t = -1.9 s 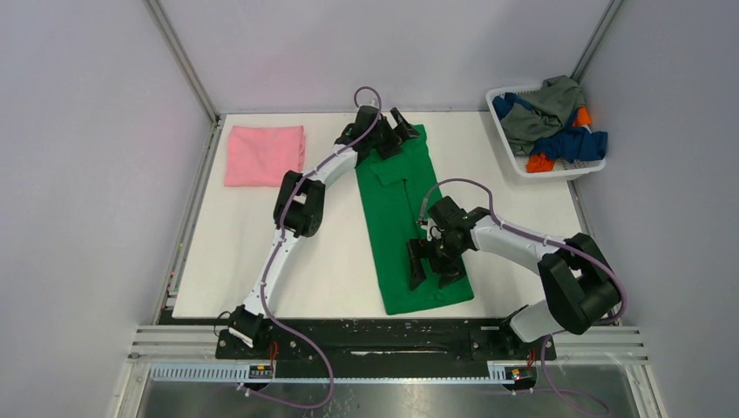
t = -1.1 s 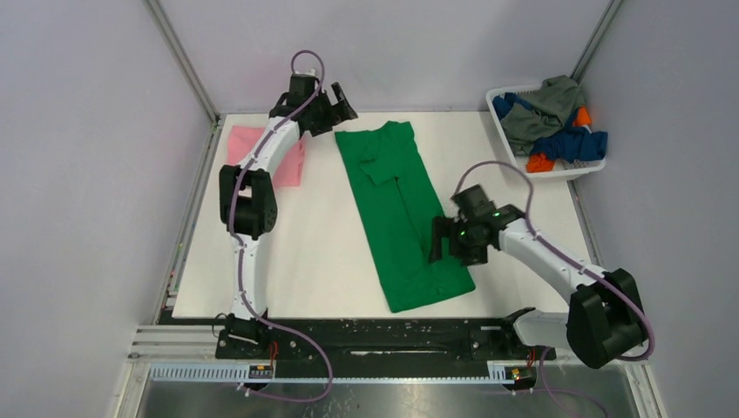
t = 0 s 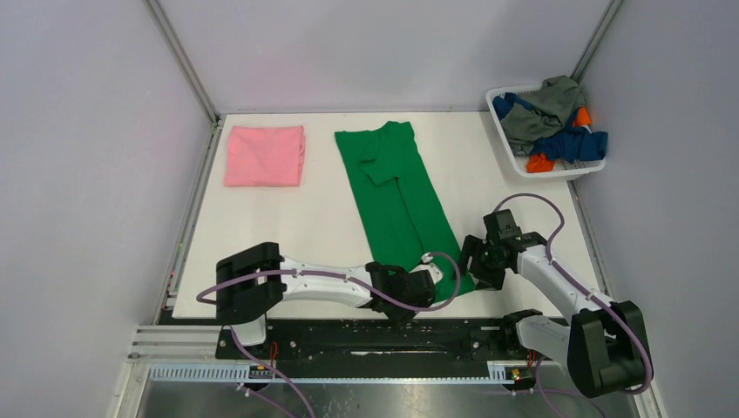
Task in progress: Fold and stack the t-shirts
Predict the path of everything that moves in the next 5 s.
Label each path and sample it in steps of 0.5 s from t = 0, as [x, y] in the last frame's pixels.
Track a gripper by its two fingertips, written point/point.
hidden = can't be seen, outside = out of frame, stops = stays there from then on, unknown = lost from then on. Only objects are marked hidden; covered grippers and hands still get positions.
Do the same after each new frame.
green t-shirt: [402, 216] [402, 216] [395, 199] [393, 187] [392, 181] [391, 179] [390, 178] [388, 181] [396, 207] [403, 228] [404, 214]
robot's left gripper: [391, 304]/[403, 318] [395, 305]/[396, 306] [392, 258]/[393, 258] [367, 211]/[368, 211] [359, 193]/[363, 194] [354, 202]/[381, 208] [368, 235]/[382, 240] [376, 236]/[377, 237] [382, 270]/[383, 270] [384, 271]/[385, 271] [365, 221]/[366, 220]
robot's right gripper: [453, 277]/[475, 287] [459, 289]/[460, 289] [448, 245]/[448, 245] [429, 188]/[429, 188] [420, 172]/[421, 172] [419, 185]/[445, 197] [431, 214]/[453, 226] [440, 220]/[445, 222] [455, 248]/[455, 248] [461, 235]/[461, 235] [444, 186]/[444, 186]

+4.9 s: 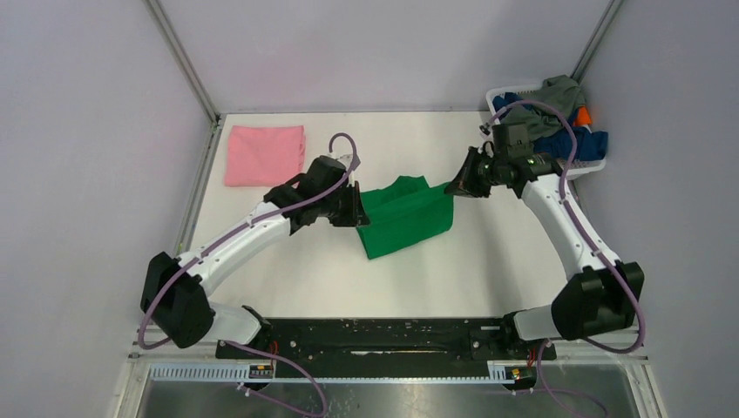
green t-shirt: [404, 215] [400, 211] [397, 208] [395, 208] [388, 204] [382, 199] [336, 173] [300, 149] [284, 140] [275, 149] [271, 154]
robot's left gripper: [367, 223]/[368, 223] [354, 207]/[355, 207] [329, 195]/[356, 185] [339, 209]/[364, 195] [356, 223]/[372, 214] [352, 201]/[353, 201] [303, 152]/[304, 153] [272, 121]/[273, 121] [261, 113]/[262, 113] [239, 133]/[241, 133] [221, 150]/[251, 137]
robot's right gripper: [447, 191]/[447, 191] [428, 174]/[428, 174] [406, 157]/[428, 171] [416, 180]/[438, 193] [432, 180]/[458, 192] [441, 190]/[468, 201] [448, 187]/[476, 196] [451, 187]/[480, 195] [451, 187]/[480, 195] [450, 189]/[479, 197] [458, 187]/[488, 197]

